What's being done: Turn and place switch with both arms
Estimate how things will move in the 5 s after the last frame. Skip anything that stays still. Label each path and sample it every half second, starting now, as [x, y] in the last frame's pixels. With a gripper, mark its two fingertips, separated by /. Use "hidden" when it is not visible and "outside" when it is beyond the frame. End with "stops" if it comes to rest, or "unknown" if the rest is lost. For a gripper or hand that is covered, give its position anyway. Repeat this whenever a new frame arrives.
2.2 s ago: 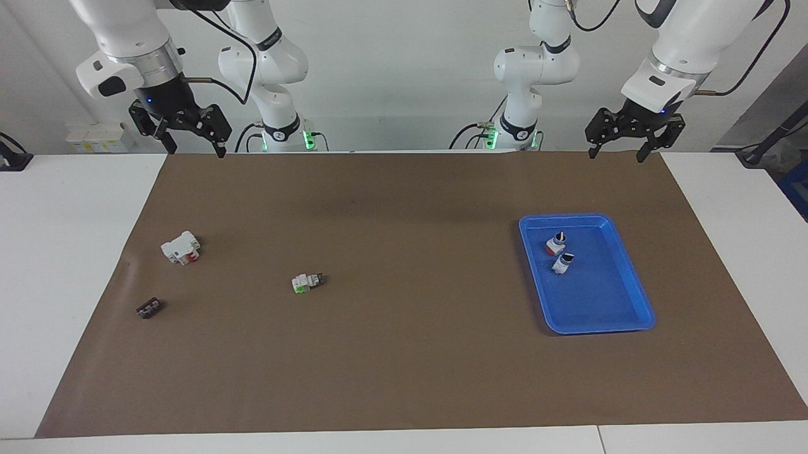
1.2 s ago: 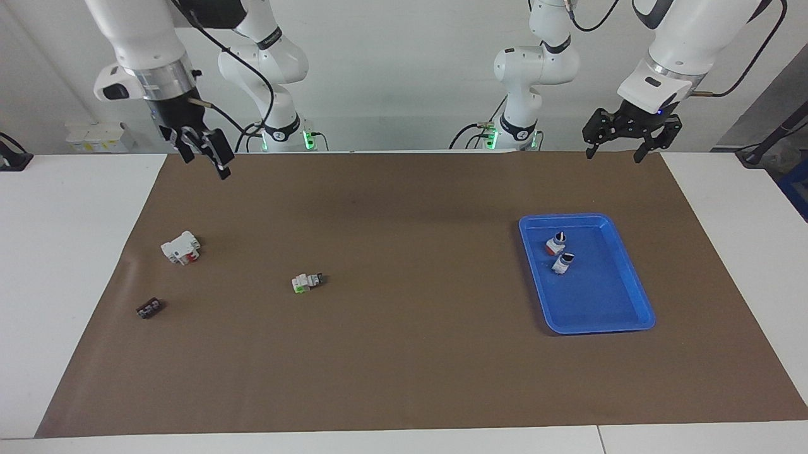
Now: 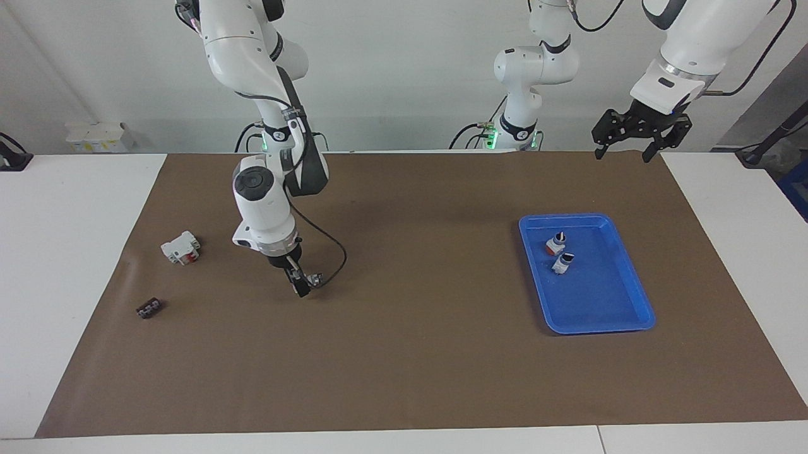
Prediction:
white and green switch with black knob: [307, 282] [312, 279] [326, 269] [368, 242] [421, 203] [466, 181] [485, 175] stops
robot's left gripper: [600, 156]/[645, 159] [600, 156]/[645, 159] [600, 156]/[645, 159] [595, 154]/[639, 157] [570, 153]/[610, 157] [535, 152]/[561, 147] [505, 156]/[520, 147] [498, 163]/[510, 156] [496, 162]/[498, 161] stops
robot's right gripper: [290, 270]/[304, 295] [298, 280]/[303, 291] [309, 279]/[312, 289] [359, 247]/[361, 257] [422, 203]/[424, 215] [463, 185]/[465, 197] [483, 178]/[485, 189] stops

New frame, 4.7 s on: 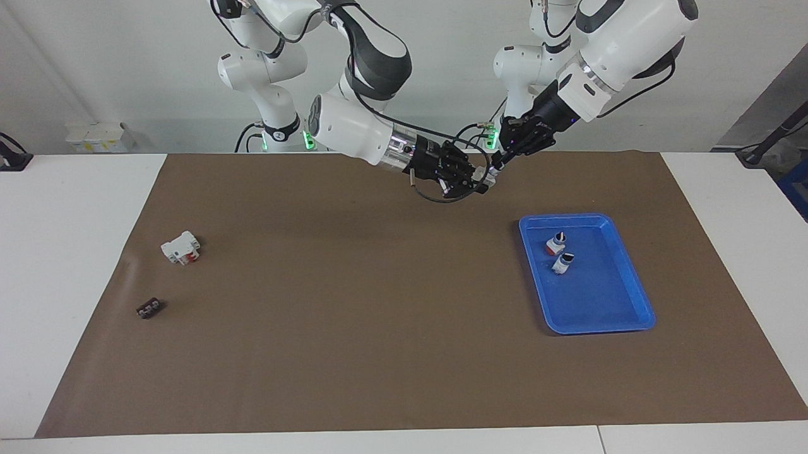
white and green switch with black knob: [489, 173] [490, 173] [490, 172] [491, 170] [491, 170] [499, 176] [526, 195] [564, 216] [592, 237] [603, 252] [592, 255]
robot's left gripper: [497, 162]/[500, 162] [500, 162]/[504, 164] [503, 161]/[505, 165] [505, 159]/[507, 162] [505, 159]/[507, 162] [516, 164]/[518, 167] [540, 177]/[543, 180] [574, 202]/[577, 205] [607, 222]/[610, 224] [614, 243]/[617, 246] [601, 244]/[604, 246]
robot's right gripper: [484, 178]/[486, 189] [486, 178]/[488, 189] [487, 177]/[489, 188] [488, 174]/[490, 184] [488, 174]/[490, 184] [479, 165]/[483, 183] [417, 188]/[424, 210] [301, 224]/[327, 238] [182, 199]/[223, 206] [160, 160]/[204, 169] [166, 164]/[210, 173]

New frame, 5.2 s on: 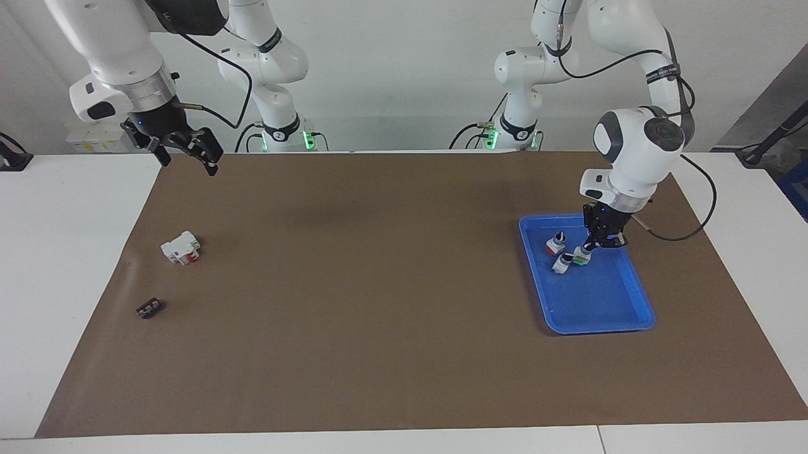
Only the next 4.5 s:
robot's left gripper: [591, 245]/[593, 248] [581, 244]/[585, 249] [578, 231]/[603, 254] [571, 220]/[605, 235] [578, 209]/[617, 218] [586, 175]/[631, 180] [594, 155]/[640, 160] [597, 157]/[643, 161] [605, 154]/[649, 157] [605, 153]/[650, 157]

